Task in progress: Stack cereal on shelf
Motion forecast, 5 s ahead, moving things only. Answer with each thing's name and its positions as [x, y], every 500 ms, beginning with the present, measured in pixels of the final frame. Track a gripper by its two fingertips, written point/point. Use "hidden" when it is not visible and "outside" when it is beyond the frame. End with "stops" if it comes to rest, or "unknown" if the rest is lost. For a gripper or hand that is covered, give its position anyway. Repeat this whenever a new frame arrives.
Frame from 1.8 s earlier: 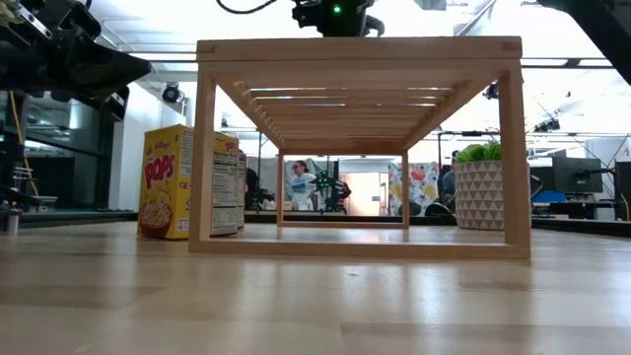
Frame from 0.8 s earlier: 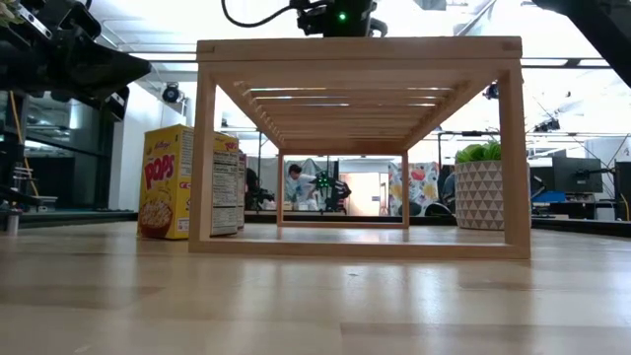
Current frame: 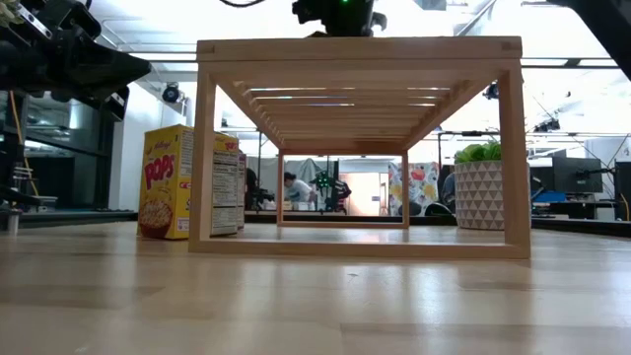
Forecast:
robot's left gripper: [148, 67]/[148, 67] [148, 67]/[148, 67] [148, 67]/[148, 67] [148, 67]/[148, 67] [147, 4]/[146, 3] [190, 49]/[194, 38] [214, 118]/[208, 126] [210, 138]/[199, 150] [209, 134]/[196, 145] [201, 123]/[189, 133] [199, 142]/[182, 151]
robot's right gripper: [342, 85]/[342, 85] [360, 49]/[360, 49] [440, 6]/[440, 6] outside outside outside outside outside stops

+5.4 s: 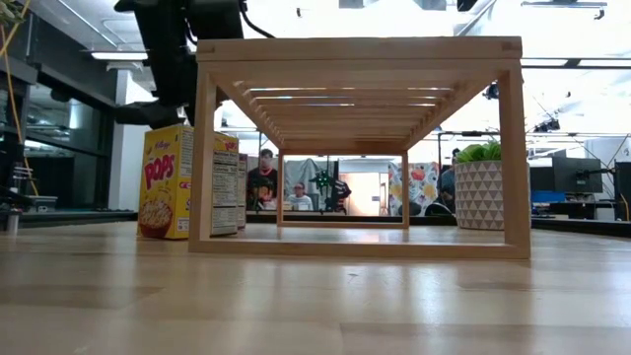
robot's left gripper: [205, 148]/[187, 158] [208, 152]/[192, 161] [205, 155]/[191, 163] [176, 154]/[164, 162] [189, 134]/[181, 140] [195, 125]/[187, 132] [192, 126]/[182, 135] [193, 126]/[185, 134] [187, 137]/[170, 138] [187, 145]/[171, 147] [187, 146]/[171, 146]

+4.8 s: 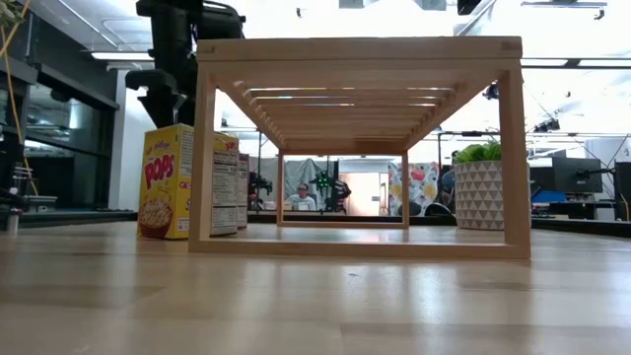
purple Raisin Bran cereal box: hidden hidden [163, 192] [163, 192] [168, 162] [196, 104] [284, 30] [316, 32] [312, 39] [316, 38] [318, 40]
robot's left gripper: [187, 146]/[171, 146] [179, 154]/[161, 154] [169, 172]/[149, 174] [170, 174]/[154, 176] [160, 165]/[149, 166] [188, 86]/[188, 88] [278, 37]/[279, 35] [314, 25]/[308, 23] [313, 35]/[304, 33] stops

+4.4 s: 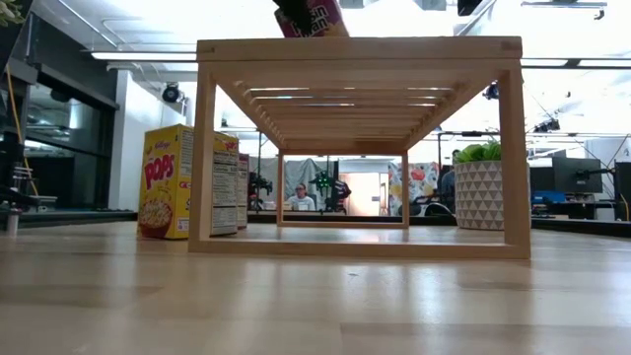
purple Raisin Bran cereal box: [315, 37] [317, 40] [319, 42] [321, 45] [321, 50] [321, 54] stops
robot's left gripper: [316, 34]/[307, 32] [315, 34]/[307, 32] [316, 34]/[306, 32] [315, 35]/[305, 37] [311, 11]/[302, 15] outside outside outside outside stops
robot's right gripper: outside outside outside outside outside outside outside [356, 8]/[363, 33] [347, 43]/[362, 57] [328, 58]/[341, 74] [324, 55]/[335, 72]

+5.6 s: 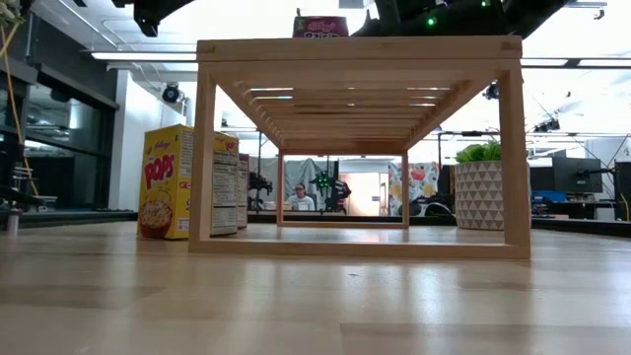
purple Raisin Bran cereal box: [320, 55] [366, 40] [412, 48] [389, 34] [379, 29] hidden hidden hidden hidden hidden hidden
robot's right gripper: [326, 59]/[333, 69] [369, 42]/[379, 48] [411, 45]/[429, 51] [379, 21]/[400, 21] [378, 27]/[399, 25] [416, 66]/[435, 69] [400, 79]/[420, 82] [397, 85]/[417, 87] [396, 83]/[417, 85] [392, 83]/[421, 85] [383, 72]/[412, 75]

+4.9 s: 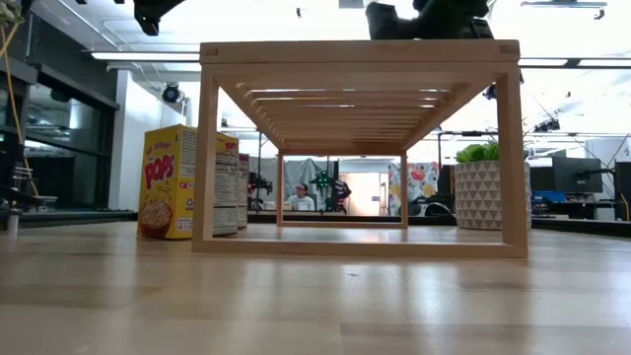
robot's left gripper: outside outside outside outside [220, 51]/[222, 44] [211, 115]/[195, 125] [211, 121]/[193, 133] [218, 118]/[202, 130] [220, 118]/[203, 130] [221, 118]/[199, 134] [225, 116]/[210, 133]
robot's right gripper: [384, 71]/[413, 74] [385, 80]/[414, 81] [397, 58]/[423, 63] [430, 20]/[445, 33] [452, 12]/[466, 22] stops

